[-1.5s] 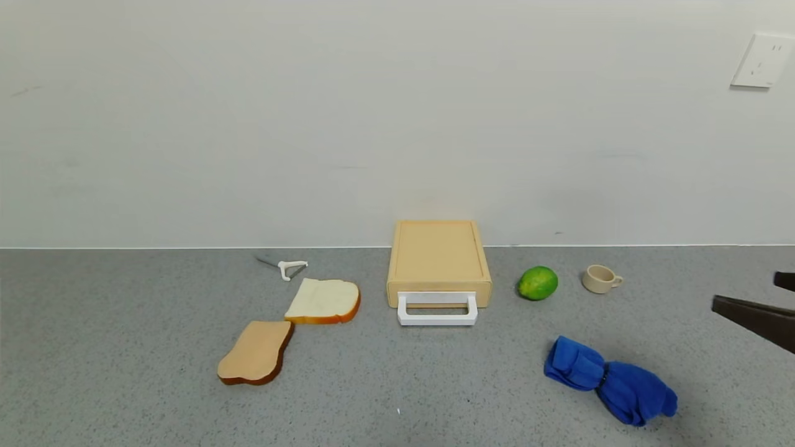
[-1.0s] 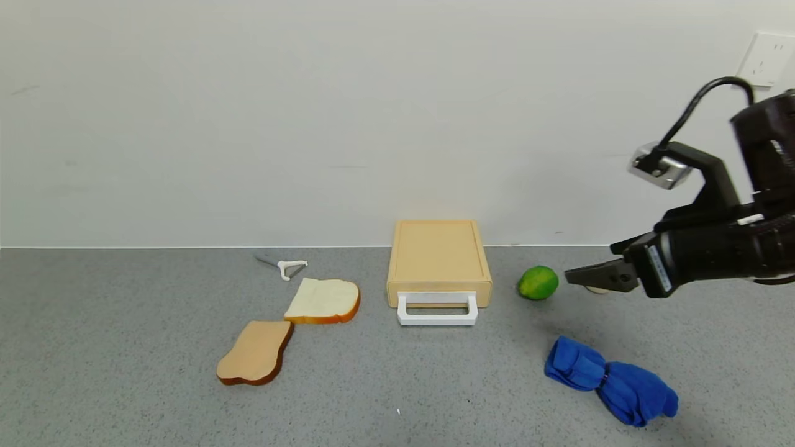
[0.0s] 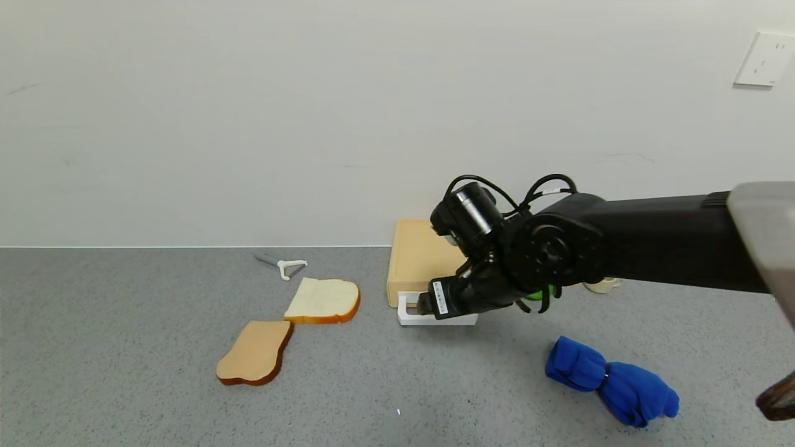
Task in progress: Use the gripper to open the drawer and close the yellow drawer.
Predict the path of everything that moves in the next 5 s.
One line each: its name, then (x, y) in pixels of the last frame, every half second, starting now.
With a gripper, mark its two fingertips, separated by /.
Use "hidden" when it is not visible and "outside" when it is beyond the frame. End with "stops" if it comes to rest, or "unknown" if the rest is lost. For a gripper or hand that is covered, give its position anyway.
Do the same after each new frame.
yellow drawer with white handle: (439, 273) (439, 273) (439, 273) (439, 273) (439, 273) (439, 273) (439, 278) (440, 288) (441, 300) (441, 311) (441, 319)
robot's right gripper: (422, 311)/(478, 301) (407, 305)/(461, 302) (404, 302)/(456, 299) (412, 301)/(462, 299) (414, 301)/(464, 300) (414, 308)/(463, 306) (414, 320)/(464, 316) (414, 333)/(466, 331) (412, 350)/(467, 348) (412, 364)/(470, 362) (409, 375)/(469, 374)

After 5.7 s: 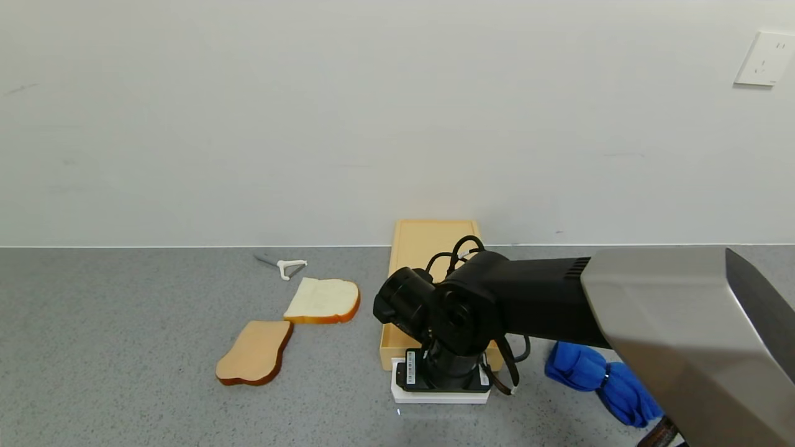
robot's right gripper: (409, 392)/(472, 392) (409, 400)/(473, 399) (408, 396)/(473, 395) (410, 374)/(480, 372) (452, 355)/(524, 340) (516, 338)/(573, 322) (561, 330)/(605, 310) (568, 337)/(612, 315) (568, 338)/(611, 316) (541, 335)/(578, 296) (479, 373)/(526, 332)

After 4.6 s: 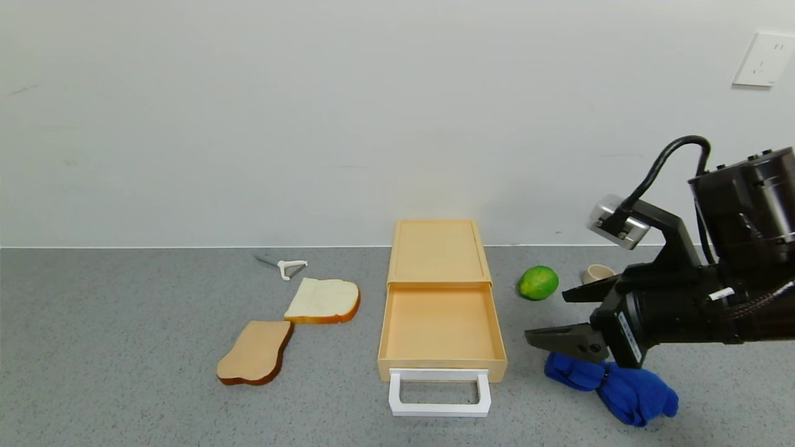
robot's right gripper: (530, 339)/(567, 299) (465, 379)/(516, 340) (418, 403)/(489, 384) (407, 395)/(476, 387) (402, 388)/(467, 383) (405, 392)/(471, 386) (401, 425)/(471, 417) (400, 435)/(470, 428) (402, 433)/(471, 430) (405, 425)/(473, 423) (405, 416)/(471, 415)

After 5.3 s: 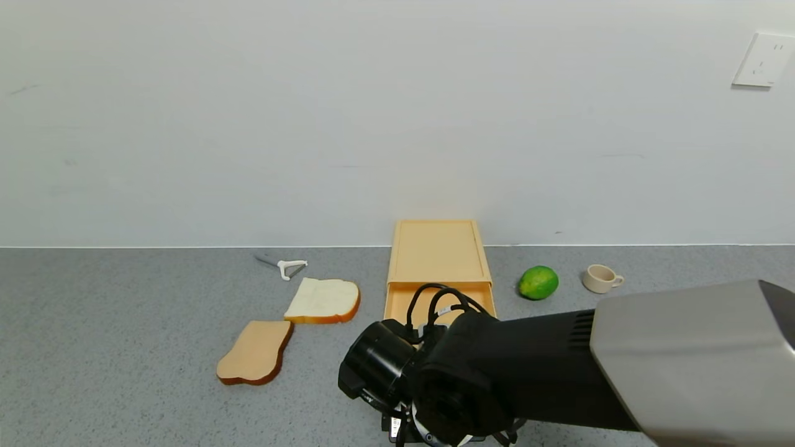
yellow drawer with white handle: (441, 337) (440, 327) (440, 318) (440, 308) (440, 296) (439, 288) (439, 281) (439, 274) stops
robot's right gripper: (404, 414)/(470, 412) (404, 403)/(469, 401) (408, 387)/(471, 384) (406, 375)/(467, 372) (406, 361)/(465, 358) (405, 343)/(461, 339) (406, 329)/(459, 325) (408, 325)/(459, 321) (406, 320)/(460, 315) (428, 296)/(490, 283) (522, 290)/(594, 268)

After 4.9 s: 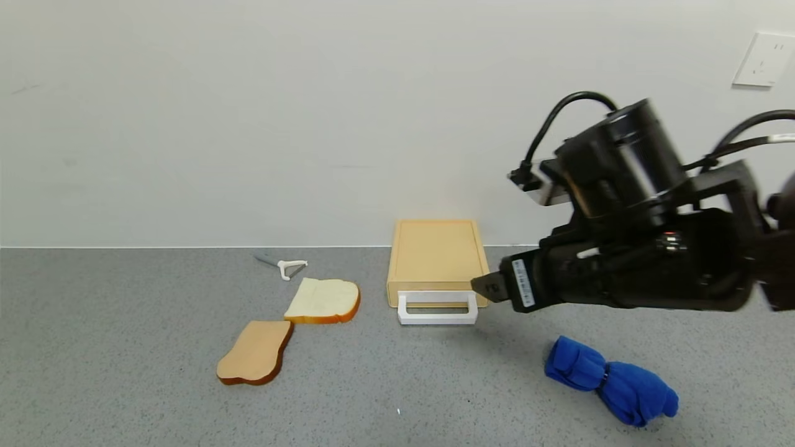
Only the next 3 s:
robot's right gripper: (490, 287)/(558, 267) (652, 308)/(727, 284) outside outside outside outside outside

